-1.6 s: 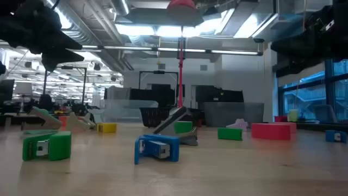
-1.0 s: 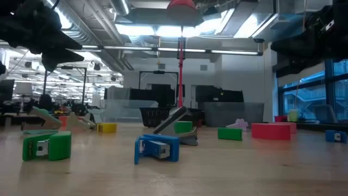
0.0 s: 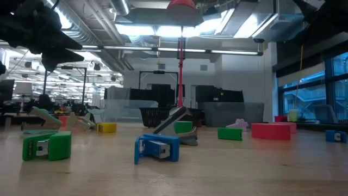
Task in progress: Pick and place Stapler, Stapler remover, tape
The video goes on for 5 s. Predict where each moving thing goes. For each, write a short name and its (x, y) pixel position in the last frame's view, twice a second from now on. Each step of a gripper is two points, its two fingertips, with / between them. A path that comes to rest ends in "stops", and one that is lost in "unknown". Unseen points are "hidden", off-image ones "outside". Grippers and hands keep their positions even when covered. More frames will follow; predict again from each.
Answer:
pink tape roll: (283, 128) (283, 128) (283, 128) (283, 128) (277, 118) (271, 108) (247, 77) (224, 79) (218, 103) (221, 115) (225, 122)
robot's left gripper: (84, 60)/(82, 50) (89, 51)/(90, 41) (89, 45)/(92, 35) stops
robot's right gripper: outside outside (290, 58)/(293, 60) (283, 91)/(296, 92) (280, 119)/(294, 122) (280, 125)/(282, 125) (244, 60)/(245, 61) (221, 83)/(222, 83) (219, 107)/(220, 107) (219, 114)/(221, 114) (218, 84)/(224, 85)

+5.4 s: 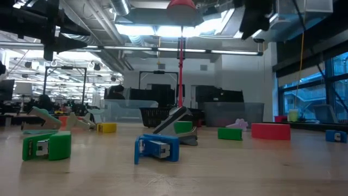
light blue staple remover: (99, 116) (99, 116) (99, 116) (99, 116) (101, 114) (106, 108) (112, 102) (118, 98) (126, 98) (129, 104) (128, 114)
robot's left gripper: (89, 46)/(92, 36) (97, 52)/(96, 42) (96, 81)/(94, 79) (88, 104)/(95, 103) (89, 108)/(98, 106) (90, 116)/(96, 115) (101, 115)/(101, 115) (118, 84)/(118, 84) (127, 84)/(127, 84) (126, 106)/(126, 106) (122, 111)/(123, 111)
robot's right gripper: (242, 32)/(244, 39) (265, 32)/(269, 36) (263, 32)/(267, 35) (260, 31)/(265, 35) stops

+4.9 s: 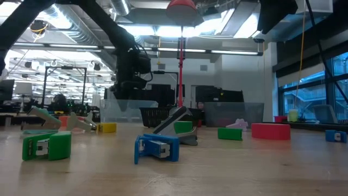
yellow stapler: (107, 128) (107, 128) (107, 128) (107, 128) (107, 128) (107, 128) (107, 128) (119, 117) (148, 91) (171, 82) (175, 104)
robot's left gripper: (123, 111)/(123, 111) (123, 95)/(125, 95) (113, 42)/(116, 38) (74, 1)/outside (90, 52)/(92, 42) (114, 103)/(124, 99) (106, 124)/(115, 124) (107, 129)/(114, 129) (142, 98)/(144, 97) (174, 79)/(175, 78) (181, 108)/(182, 107)

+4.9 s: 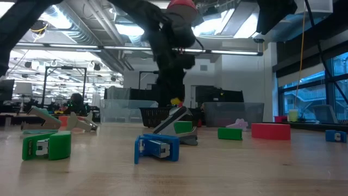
yellow stapler: (176, 101) (173, 115) hidden hidden hidden hidden hidden hidden hidden hidden hidden
orange tape roll: (71, 121) (71, 121) (71, 121) (71, 121) (71, 121) (71, 121) (79, 104) (85, 91) hidden hidden hidden
robot's left gripper: (180, 101)/(181, 101) (181, 119)/(182, 119) (154, 86)/(159, 83) (88, 83)/(91, 81) (71, 100)/(71, 102) (71, 113)/(69, 115) (68, 122)/(67, 123) (105, 75)/(106, 75) outside outside outside
robot's right gripper: (258, 34)/(263, 36) (258, 34)/(263, 36) (262, 35)/(267, 37) (265, 36)/(269, 37) (262, 35)/(266, 36) (263, 35)/(267, 37) (265, 36)/(269, 37) (265, 36)/(269, 37) (256, 33)/(261, 35) (222, 8)/(227, 15) outside

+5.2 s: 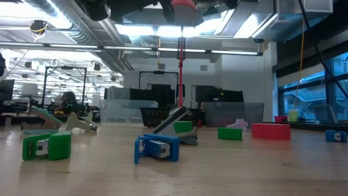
orange tape roll: hidden hidden hidden (247, 52) (242, 85) (238, 109) (237, 121) stops
robot's left gripper: outside outside (192, 4)/outside (161, 42)/(164, 28) (160, 23)/(162, 8) (158, 26)/(162, 12) (158, 26)/(162, 12) (159, 26)/(162, 12) (156, 32)/(160, 19) (154, 36)/(158, 23) (154, 36)/(158, 23)
robot's right gripper: outside/(196, 2) outside outside (250, 49)/(250, 50) (244, 92)/(244, 93) (241, 113)/(242, 113) (242, 119)/(244, 118) (238, 68)/(241, 72) (259, 7)/(258, 19) (279, 46)/(276, 55) (255, 84)/(252, 83)

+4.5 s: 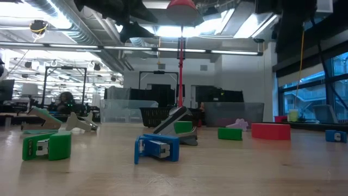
lavender staple remover: (238, 125) (237, 125) (237, 126) (237, 126) (243, 93) hidden hidden hidden hidden hidden hidden
robot's left gripper: (154, 36)/(158, 23) (154, 36)/(158, 23) (154, 36)/(158, 23) (154, 36)/(158, 23) (154, 37)/(158, 24) (178, 26)/(180, 7) (196, 17)/outside (199, 18)/outside (199, 6)/(199, 5) (199, 5)/(199, 5) (187, 22)/(187, 22)
robot's right gripper: (279, 46)/(276, 55) (255, 84)/(252, 83) (244, 115)/(241, 113) (241, 125)/(240, 124) (247, 84)/(247, 84) outside outside outside outside outside outside/(245, 9)

